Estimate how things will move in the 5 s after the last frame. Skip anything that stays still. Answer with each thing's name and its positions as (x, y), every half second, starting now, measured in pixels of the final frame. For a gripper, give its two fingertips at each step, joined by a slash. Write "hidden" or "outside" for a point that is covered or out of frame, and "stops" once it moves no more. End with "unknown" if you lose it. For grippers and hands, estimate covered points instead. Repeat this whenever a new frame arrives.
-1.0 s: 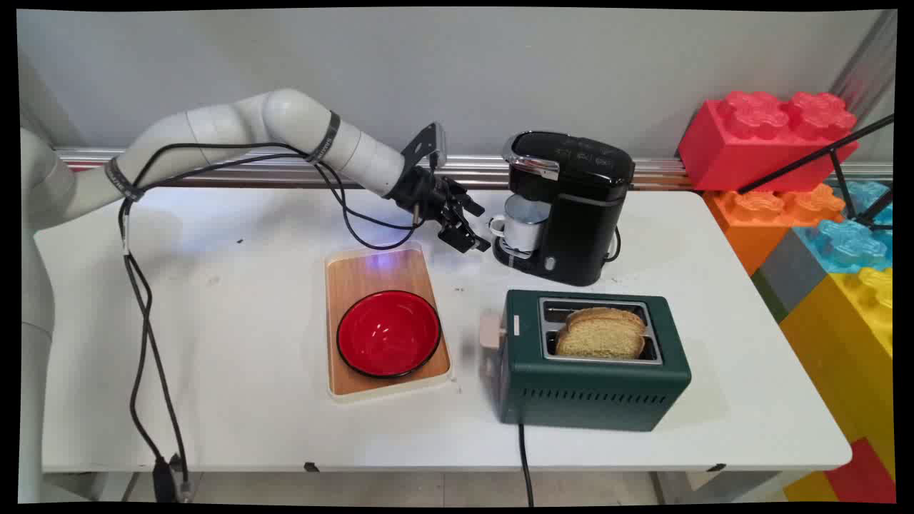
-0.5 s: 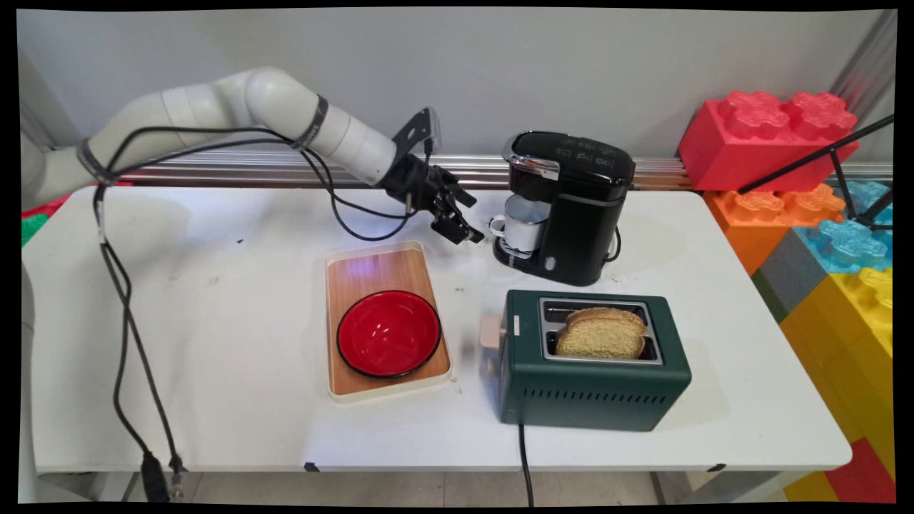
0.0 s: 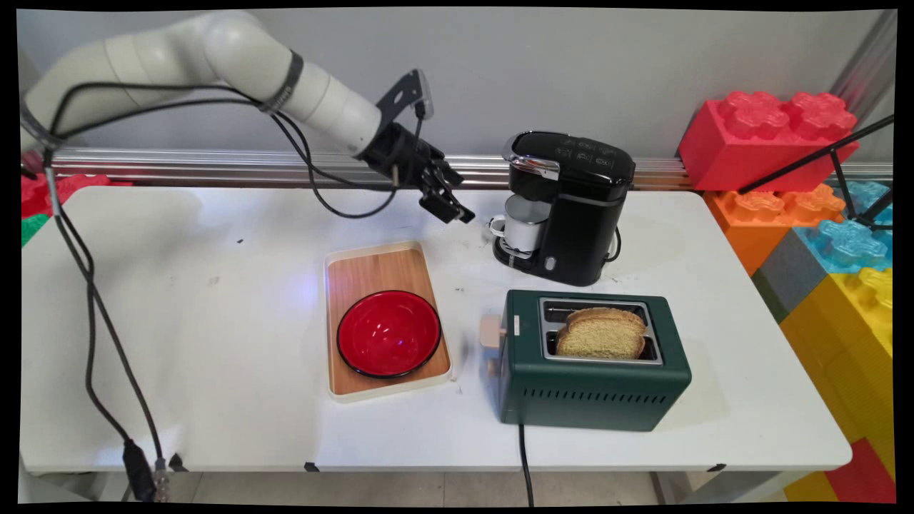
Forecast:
black robot gripper: (471, 217)/(460, 180) (465, 209)/(454, 171) (463, 233)/(455, 191) (464, 269)/(459, 225) (471, 286)/(469, 256) (474, 292)/(475, 280) (476, 298)/(478, 290) (477, 309)/(479, 302) (481, 314)/(483, 307) stops

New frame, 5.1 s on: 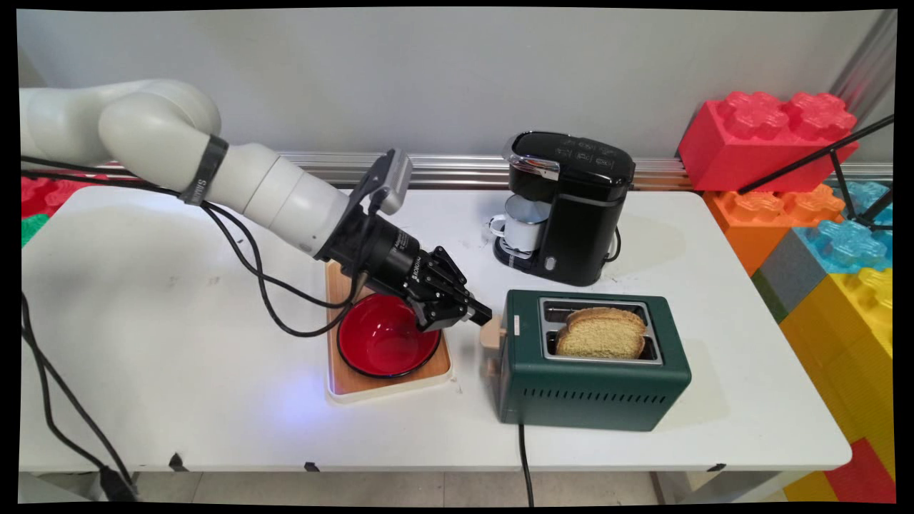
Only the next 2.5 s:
black robot gripper: (487, 318)/(488, 311) (492, 321)/(493, 314) (495, 326)/(496, 318) (494, 330)/(496, 323) (493, 336)/(494, 329) (493, 340)/(494, 333)

